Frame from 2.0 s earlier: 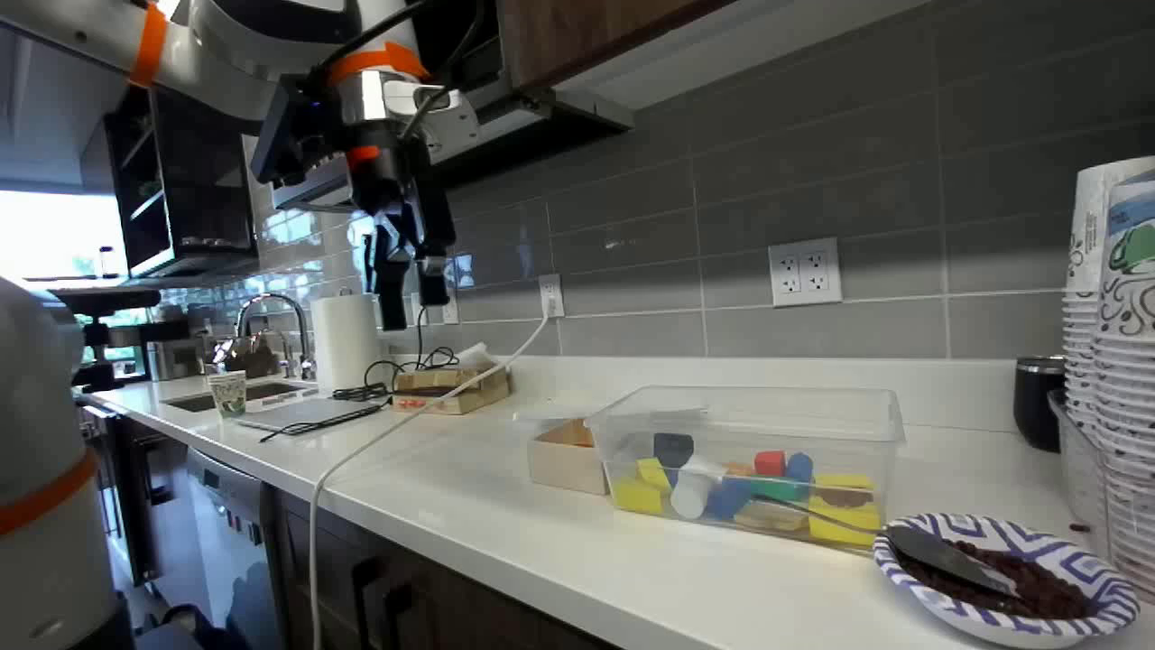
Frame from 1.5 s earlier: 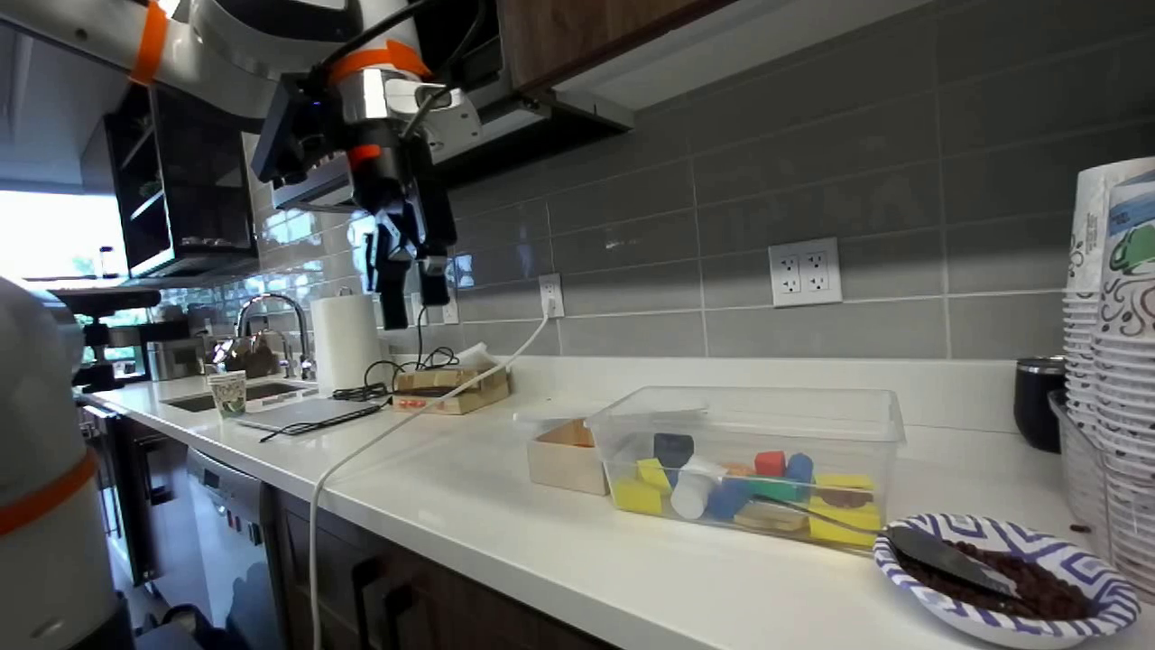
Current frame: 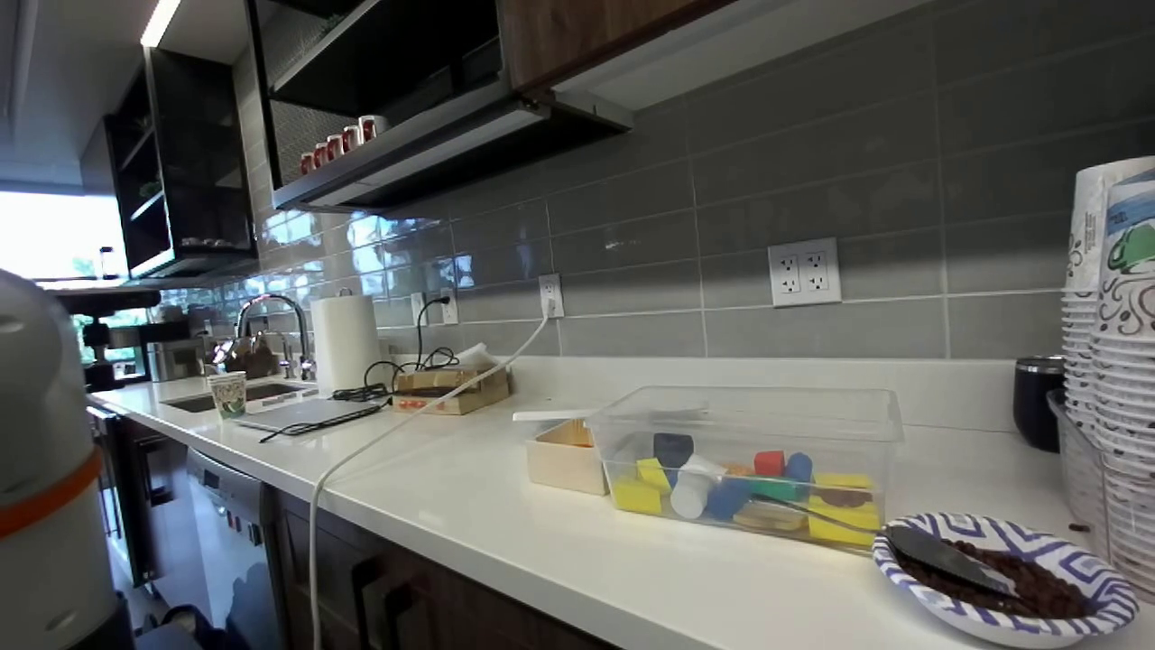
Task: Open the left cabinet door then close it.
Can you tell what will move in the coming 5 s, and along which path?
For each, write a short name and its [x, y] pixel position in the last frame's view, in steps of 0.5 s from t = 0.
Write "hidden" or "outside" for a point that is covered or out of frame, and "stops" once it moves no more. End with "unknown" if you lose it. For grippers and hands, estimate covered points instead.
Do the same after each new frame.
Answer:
brown wooden cabinet door: [574, 29] [574, 29] [574, 29] [574, 29] [574, 29] [574, 29] [574, 29] [573, 29] [572, 29] [558, 29] [545, 29]

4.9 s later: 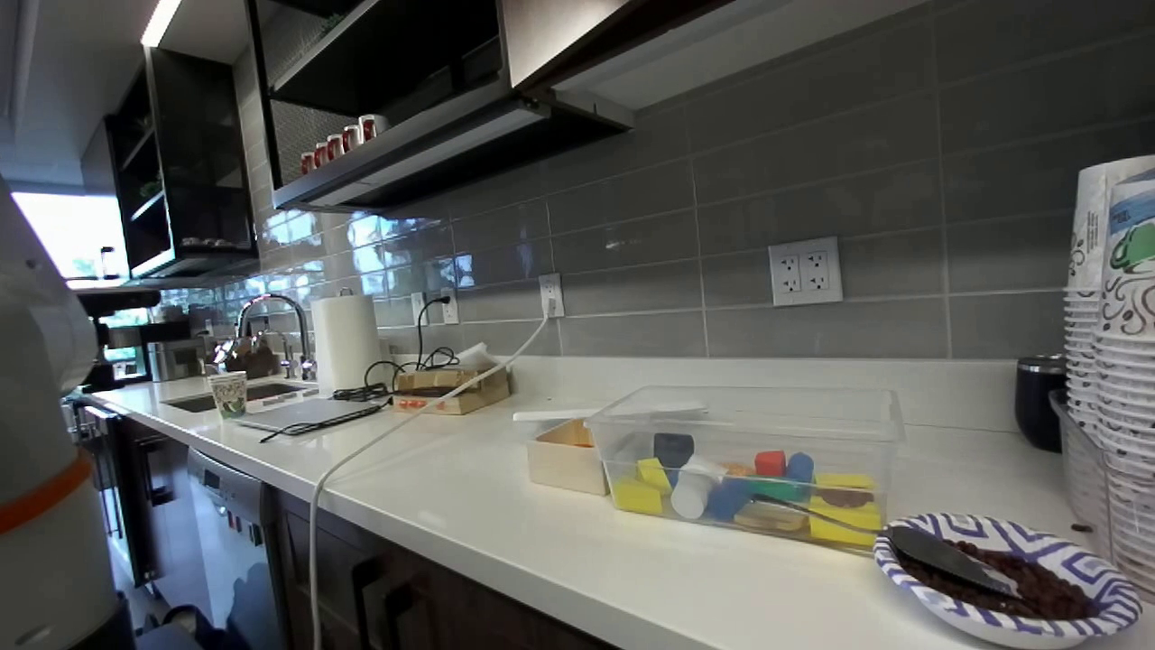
brown wooden cabinet door: [547, 29] [538, 29] [531, 29] [527, 29] [523, 29] [522, 29] [522, 29] [522, 29] [524, 29] [529, 29] [538, 29]

